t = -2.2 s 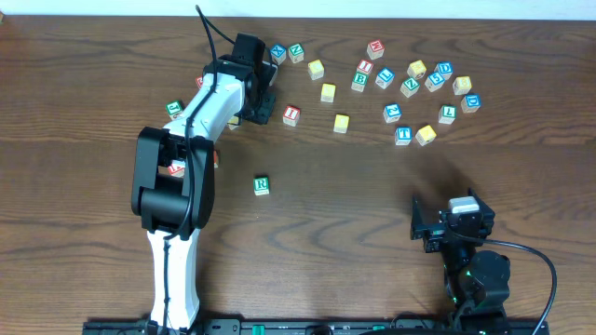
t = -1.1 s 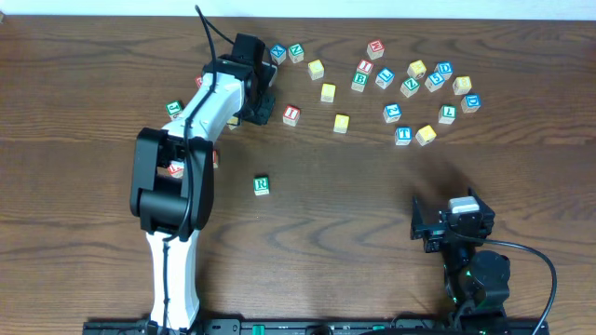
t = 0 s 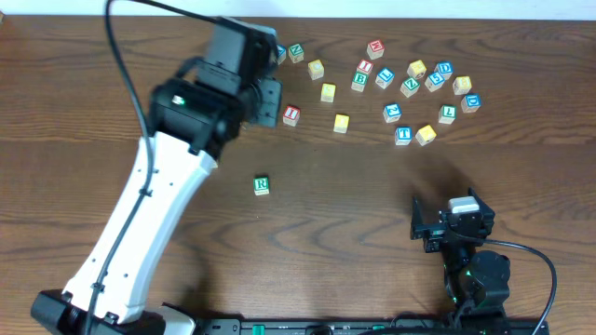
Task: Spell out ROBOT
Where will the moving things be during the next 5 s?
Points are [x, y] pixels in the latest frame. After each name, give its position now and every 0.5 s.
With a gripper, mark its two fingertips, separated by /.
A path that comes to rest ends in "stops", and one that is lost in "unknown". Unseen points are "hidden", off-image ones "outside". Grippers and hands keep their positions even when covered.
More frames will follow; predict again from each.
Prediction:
robot's left gripper: [254, 89]/[268, 93] [272, 155]/[284, 158] [290, 179]/[302, 181] [288, 186]/[299, 188] [277, 186]/[288, 188] [276, 185]/[287, 186] [276, 186]/[287, 187] [278, 189]/[289, 190] [281, 185]/[292, 187] stops

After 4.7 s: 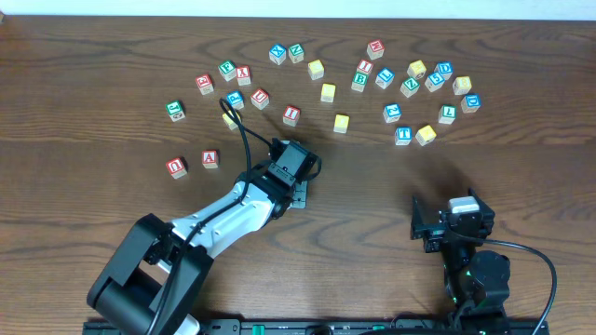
robot's left gripper: [282, 185]/[292, 187] [280, 184]/[291, 185] [277, 183]/[288, 184] [277, 183]/[288, 184] [275, 182]/[286, 183] [275, 182]/[286, 183] [273, 184]/[286, 185] [273, 184]/[287, 185] [273, 183]/[287, 184] [273, 183]/[287, 184] [265, 178]/[279, 179]

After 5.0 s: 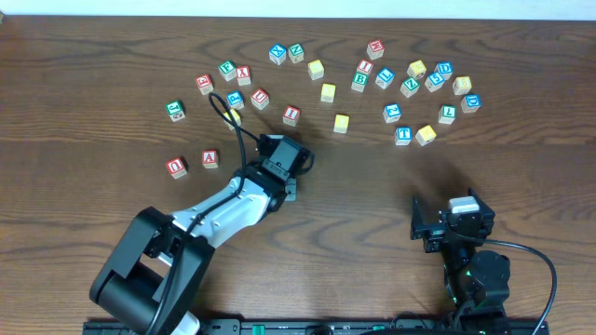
robot's left gripper: [265, 178]/[279, 179] [263, 177]/[277, 178] [260, 177]/[283, 179] [262, 176]/[283, 178] [263, 174]/[284, 176] [268, 152]/[289, 155] [274, 118]/[297, 123] [288, 110]/[312, 114] [306, 120]/[329, 123] [326, 121]/[351, 128] [328, 107]/[357, 116]

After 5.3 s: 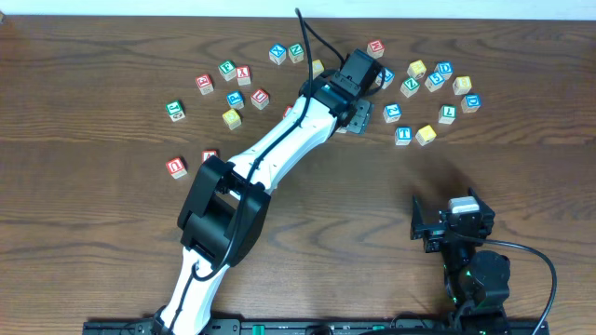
robot's left gripper: [330, 104]/[358, 116] [330, 102]/[358, 113] [330, 105]/[358, 115] [330, 107]/[359, 114] [328, 115]/[356, 122] [329, 114]/[355, 122] [325, 115]/[351, 123] [322, 111]/[348, 118] [329, 116]/[355, 123] [328, 123]/[353, 131] [328, 121]/[353, 129]

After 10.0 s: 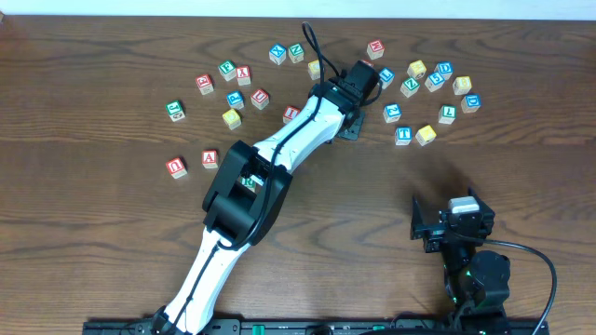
robot's left gripper: [332, 122]/[343, 126] [334, 106]/[346, 110] [325, 93]/[336, 97] [333, 120]/[345, 125] [323, 151]/[334, 155] [312, 167]/[324, 170] [304, 177]/[315, 178] [297, 179]/[308, 179] [287, 179]/[297, 179] stops

